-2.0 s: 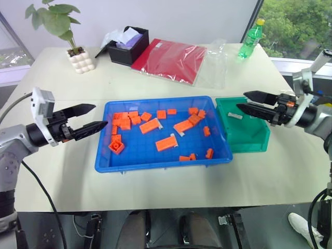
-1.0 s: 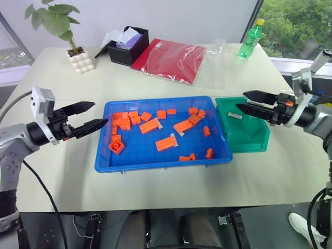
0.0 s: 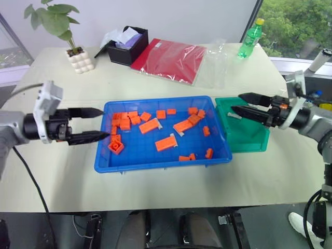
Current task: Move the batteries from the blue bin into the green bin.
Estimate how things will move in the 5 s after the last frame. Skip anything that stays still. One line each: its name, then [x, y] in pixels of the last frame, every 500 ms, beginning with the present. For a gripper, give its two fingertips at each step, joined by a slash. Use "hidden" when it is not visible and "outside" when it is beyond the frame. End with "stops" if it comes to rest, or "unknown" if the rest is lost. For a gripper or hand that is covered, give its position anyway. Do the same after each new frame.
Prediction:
long orange brick: [150, 126] [150, 126] [150, 126] [150, 126] [150, 126] [146, 126] [146, 126] [145, 126] [139, 124] [130, 142] [132, 154]
left gripper: [104, 113]/[110, 134] [107, 119]/[113, 140] [107, 115]/[114, 135] [113, 118]/[120, 137] [112, 118]/[120, 137] [111, 118]/[120, 138] [112, 118]/[122, 137] [111, 115]/[122, 133] [110, 114]/[122, 133] stops
right gripper: [238, 95]/[230, 107] [232, 83]/[224, 97] [204, 94]/[202, 118] [173, 123]/[174, 148] [154, 112]/[154, 136] [145, 113]/[146, 136] [141, 116]/[142, 137] [140, 121]/[141, 133] [132, 120]/[134, 130] [125, 136]/[127, 148] [123, 124]/[127, 146]

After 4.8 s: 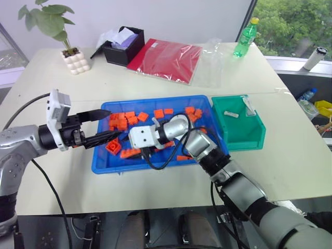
small grey battery: [155, 123] hidden hidden [155, 123] [155, 123] [153, 123] [156, 103] [198, 80] [229, 104] [231, 119] [231, 123]
left gripper: [112, 113]/[122, 132] [110, 112]/[120, 131] [111, 112]/[121, 132] [111, 113]/[122, 132] [112, 113]/[122, 132] [112, 112]/[122, 132] [113, 111]/[124, 131] [120, 103]/[128, 125] [126, 102]/[132, 123] stops
right gripper: [121, 140]/[126, 158] [126, 100]/[128, 129] [146, 106]/[139, 130] [155, 113]/[144, 132] [153, 116]/[144, 132] [153, 120]/[150, 126] [158, 102]/[156, 106] [200, 81]/[197, 85] [231, 105]/[227, 108] [237, 101]/[226, 113] [207, 100]/[197, 122]

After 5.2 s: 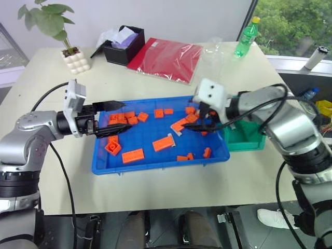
long orange brick: [163, 144] [163, 144] [163, 144] [163, 143] [148, 140] [129, 139] stops
left gripper: [126, 105]/[132, 126] [128, 114]/[134, 136] [127, 116]/[135, 138] [126, 115]/[134, 137] [125, 113]/[134, 135] [125, 111]/[134, 133] [127, 110]/[135, 131] [128, 109]/[136, 130] [131, 108]/[139, 129] stops
right gripper: [190, 101]/[182, 126] [168, 128]/[171, 154] [158, 130]/[164, 154] [156, 137]/[160, 150] [142, 136]/[145, 146] [130, 130]/[131, 142] [158, 115]/[150, 133] [185, 101]/[170, 123] [183, 104]/[167, 124] [184, 118]/[170, 139] [181, 126]/[170, 143]

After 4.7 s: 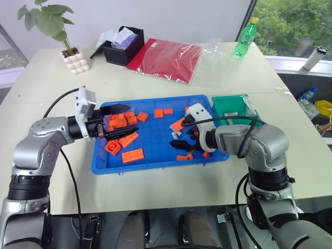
small grey battery: [231, 123] [231, 123] [231, 123] hidden [231, 123] [236, 120] [239, 119] [240, 120] [240, 120] hidden hidden
small grey battery: [176, 139] [173, 138] [171, 138] [193, 118] [236, 108] [246, 109] hidden hidden hidden hidden hidden
right gripper: [184, 122]/[170, 143] [179, 129]/[170, 143] [175, 136]/[170, 143] [196, 120]/[193, 124] [238, 110]/[234, 114] [239, 86]/[224, 100] [220, 87]/[211, 106] [188, 106]/[197, 126] [176, 112]/[190, 132] [171, 117]/[186, 134] [169, 115]/[184, 132]

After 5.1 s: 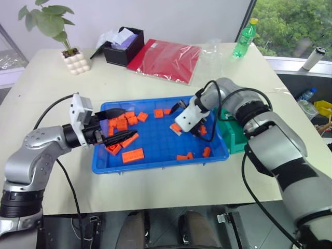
long orange brick: [179, 125] [181, 124] [158, 129] [149, 126] [150, 126] [150, 126] [150, 126] [150, 127] [150, 129] stops
small grey battery: [176, 131] [167, 141] [159, 151] [155, 157] [155, 157] [155, 157] [155, 157] [154, 158] [154, 160] [154, 162] hidden
right gripper: [169, 115]/[184, 132] [176, 120]/[184, 130] [153, 126]/[161, 135] [145, 115]/[159, 134] [146, 89]/[157, 114] [157, 102]/[156, 126] [167, 115]/[156, 138] [166, 128]/[156, 148] [158, 140]/[153, 156] [150, 151]/[149, 163] [158, 150]/[156, 164]

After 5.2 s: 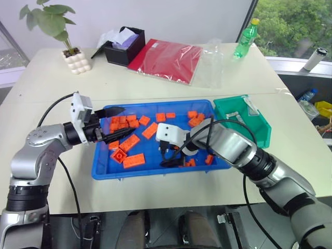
blue bin: [161, 139] [162, 139] [160, 139] [162, 139] [163, 139] [168, 139] [174, 140] [179, 140] [180, 140] [182, 140] [185, 141]
green bin: [242, 124] [242, 124] [242, 124] [244, 124] [245, 124] [249, 125] [254, 126] [257, 125] [258, 125] [259, 126] [262, 127]
long orange brick: [133, 161] [133, 161] [133, 161] [134, 161] [135, 161] [140, 161] [147, 163] [152, 163] [153, 163] [154, 163] [157, 164]
long orange brick: [129, 143] [129, 143] [129, 143] [130, 143] [131, 143] [135, 143] [141, 145] [144, 145] [145, 145] [146, 145] [149, 146]
long orange brick: [150, 130] [150, 130] [150, 130] [152, 130] [153, 130] [157, 131] [162, 132] [165, 132] [165, 131] [167, 131] [169, 132]
small grey battery: [240, 120] hidden hidden hidden [243, 121] [246, 122] [250, 122] [253, 121] [254, 121] [255, 122] [257, 122]
small grey battery: [252, 109] hidden hidden hidden [255, 110] [258, 111] [263, 112] [266, 111] [267, 111] [268, 111] [271, 112]
small grey battery: hidden [209, 144] [208, 144] [209, 144] [210, 144] [213, 145] [217, 147] [220, 145] [220, 145] hidden hidden
left gripper: [125, 109]/[136, 128] [125, 108]/[136, 128] [126, 104]/[136, 123] [128, 105]/[139, 124] [131, 106]/[141, 125] [133, 105]/[144, 124] [136, 102]/[147, 122] [137, 102]/[148, 122] [138, 101]/[150, 121] [139, 100]/[151, 120] [141, 99]/[153, 119]
right gripper: [162, 148]/[160, 164] [170, 86]/[157, 114] [209, 92]/[189, 119] [208, 107]/[191, 132] [207, 122]/[194, 145] [205, 130]/[196, 151] [202, 133]/[199, 151] [202, 131]/[203, 145] [203, 129]/[205, 142] [204, 126]/[210, 138] [208, 124]/[217, 136]

